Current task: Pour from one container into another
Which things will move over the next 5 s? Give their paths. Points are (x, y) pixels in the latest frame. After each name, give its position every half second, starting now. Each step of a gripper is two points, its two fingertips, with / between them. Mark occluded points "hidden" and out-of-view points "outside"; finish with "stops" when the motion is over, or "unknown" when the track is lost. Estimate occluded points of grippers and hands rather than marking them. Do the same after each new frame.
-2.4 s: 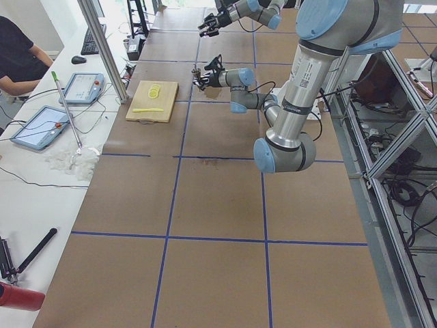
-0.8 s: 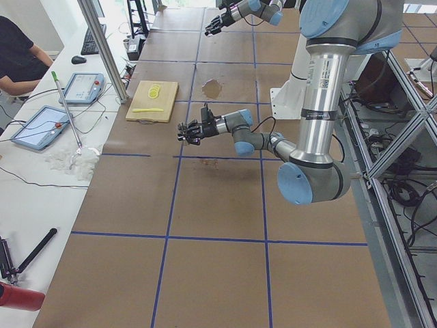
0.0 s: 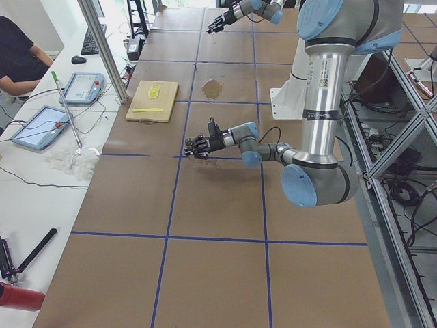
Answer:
metal jigger: (189, 148) (194, 150) (197, 152) stops
small clear glass: (210, 30) (210, 30) (210, 31) (210, 32) (211, 33) (211, 35) (213, 39) (215, 43) (217, 48) (221, 52) (223, 53)
robot's left gripper: (187, 154)/(186, 151) (192, 157)/(192, 154) (193, 157)/(193, 154) (194, 156)/(193, 152) (194, 157)/(194, 151) (197, 158)/(196, 145) (203, 158)/(203, 144) (214, 157)/(213, 143) (225, 148)/(226, 133) (231, 135)/(233, 120) (232, 132)/(233, 117)
robot's right gripper: (208, 34)/(208, 30) (208, 34)/(208, 31) (208, 35)/(208, 31) (208, 37)/(208, 33) (208, 38)/(208, 34) (208, 39)/(209, 34) (209, 41)/(210, 37) (211, 47)/(212, 44) (215, 51)/(215, 48) (218, 56)/(218, 52) (220, 58)/(220, 54)

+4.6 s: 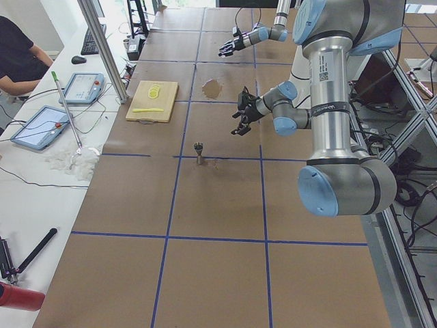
robot's left gripper: (232, 134)/(233, 119) (232, 131)/(233, 116) (232, 130)/(234, 115) (231, 129)/(233, 114) (231, 129)/(233, 113) (231, 129)/(233, 114) (231, 127)/(233, 111) (227, 125)/(230, 110) (218, 125)/(224, 111) (199, 133)/(208, 119) (176, 160)/(190, 146)
robot's right gripper: (219, 56)/(219, 52) (220, 58)/(220, 54) (221, 60)/(222, 53) (223, 60)/(223, 53) (225, 61)/(225, 53) (228, 57)/(227, 49) (236, 53)/(234, 47) (242, 48)/(240, 42) (239, 35)/(238, 29) (232, 22)/(230, 17) (225, 13)/(221, 6)

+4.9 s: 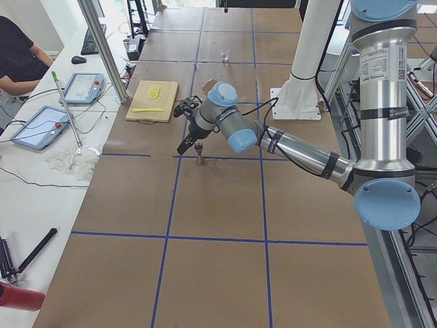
robot's left gripper: (181, 152)/(194, 139) (169, 189)/(184, 173) (172, 211)/(188, 193) (166, 232)/(181, 214) (172, 237)/(184, 216) (182, 233)/(191, 210) (179, 233)/(189, 210) (179, 233)/(189, 210) (178, 230)/(184, 206) stops
robot's right gripper: (227, 15)/(223, 9) (223, 7)/(219, 1) (224, 5)/(221, 0) (226, 8)/(224, 2) (227, 9)/(224, 3) (227, 7)/(225, 2) (227, 8)/(226, 4) (225, 6)/(225, 2) (224, 4)/(224, 1) (222, 3)/outside (221, 3)/outside

